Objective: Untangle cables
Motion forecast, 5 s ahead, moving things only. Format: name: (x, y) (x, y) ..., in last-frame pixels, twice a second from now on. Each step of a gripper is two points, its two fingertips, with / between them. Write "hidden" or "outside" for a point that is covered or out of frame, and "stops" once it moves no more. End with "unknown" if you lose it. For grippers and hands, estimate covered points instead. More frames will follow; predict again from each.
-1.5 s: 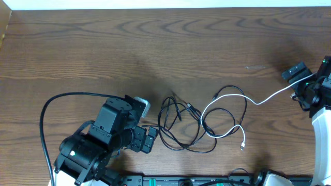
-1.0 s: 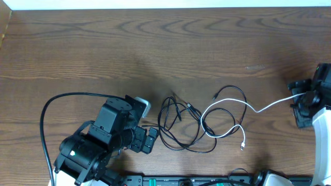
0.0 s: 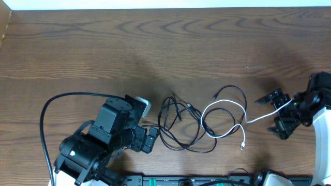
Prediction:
white cable: (236, 117) (237, 117) (238, 117) (239, 117) (240, 117) (240, 117) (235, 115) (230, 113) (222, 114) (218, 113) (215, 119)
robot's right gripper: (256, 102)/(267, 127) (276, 121)/(278, 148) (302, 127)/(294, 148) (273, 114)/(271, 136) (246, 100)/(252, 120) (297, 115)/(292, 135) (252, 93)/(253, 114) (227, 98)/(239, 110) (213, 109)/(226, 109) (199, 98)/(216, 97) (196, 107)/(212, 107)

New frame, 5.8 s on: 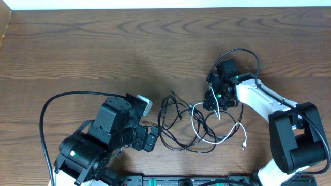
white cable: (215, 120) (214, 118) (212, 116) (231, 113) (249, 111) (248, 109) (241, 116) (237, 122) (239, 123) stops
robot's right gripper: (205, 106)/(212, 106) (210, 110)/(210, 110) (208, 103)/(208, 103) (250, 55)/(250, 55) outside (322, 67)/(322, 67) (267, 100)/(272, 107) (250, 113)/(260, 129) (284, 135)/(290, 150) (277, 129)/(292, 148) (239, 103)/(260, 114)

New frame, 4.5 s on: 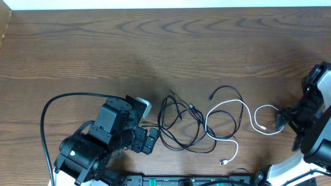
white cable: (241, 124) (241, 124) (241, 124) (241, 124) (241, 124) (241, 124) (241, 124) (240, 123) (230, 110) (209, 40) (239, 33)
black cable: (194, 123) (194, 123) (194, 123) (194, 123) (194, 123) (194, 123) (194, 123) (194, 123) (194, 121) (194, 110) (193, 109)
robot's right gripper: (277, 129)/(292, 148) (239, 103)/(260, 114) (205, 97)/(227, 98) (206, 98)/(229, 107) (214, 105)/(214, 105) (212, 100)/(223, 111) (216, 103)/(223, 109) (222, 104)/(222, 104) (211, 78)/(211, 78) (225, 15)/(225, 15) (268, 13)/(268, 13)

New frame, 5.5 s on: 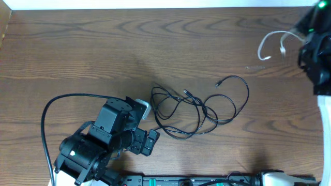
white cable: (282, 41) hidden (330, 88) (324, 85) (321, 83) stops
black cable: (193, 109) (193, 109) (193, 109) (193, 109) (193, 109) (193, 109) (193, 110) (193, 111) (193, 60) (193, 45) (193, 44)
robot's right gripper: outside outside outside outside (271, 43)/(283, 55) (201, 95)/(215, 86) (186, 115)/(194, 99) (192, 106)/(192, 106) (196, 39)/(199, 36) (189, 49)/(214, 32) (191, 79)/(211, 64)

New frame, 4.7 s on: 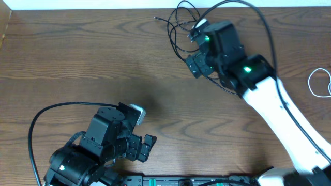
black cable: (193, 44) (193, 44) (193, 44) (193, 44) (193, 44) (193, 45) (193, 47) (192, 51) (177, 63) (191, 84) (198, 93)
robot's left gripper: (130, 127)/(155, 139) (130, 128)/(155, 140) (130, 128)/(155, 140) (130, 128)/(155, 140) (130, 128)/(155, 140) (130, 128)/(155, 140) (130, 128)/(155, 140) (130, 128)/(155, 140) (126, 126)/(152, 137) (126, 119)/(153, 131) (126, 120)/(153, 131)
robot's right gripper: (191, 60)/(216, 43) (196, 82)/(212, 71) (205, 75)/(221, 70) (199, 77)/(212, 72) (199, 78)/(210, 74) (201, 80)/(208, 77) (203, 84)/(203, 84) (190, 94)/(190, 94) (180, 72)/(180, 72) (201, 72)/(216, 64) (199, 71)/(220, 66)

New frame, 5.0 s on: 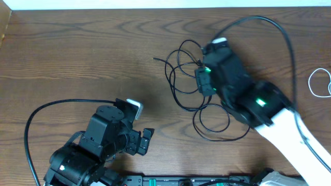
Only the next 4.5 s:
black cable: (198, 93) (198, 93) (197, 93) (197, 93) (196, 93) (196, 94) (202, 75) (194, 78) (198, 88) (200, 98)
robot's left gripper: (126, 120)/(153, 131) (127, 123)/(153, 134) (127, 123)/(153, 134) (127, 123)/(153, 135) (126, 125)/(153, 136) (127, 125)/(153, 136) (127, 124)/(153, 136) (139, 108)/(165, 119) (154, 97)/(178, 106) (159, 86)/(183, 97)
robot's right gripper: (199, 71)/(220, 66) (194, 76)/(203, 73) (195, 82)/(203, 80) (192, 78)/(199, 76) (194, 83)/(201, 81) (198, 87)/(198, 87) (197, 45)/(197, 45) (200, 51)/(200, 51) (190, 64)/(190, 64) (194, 75)/(194, 75)

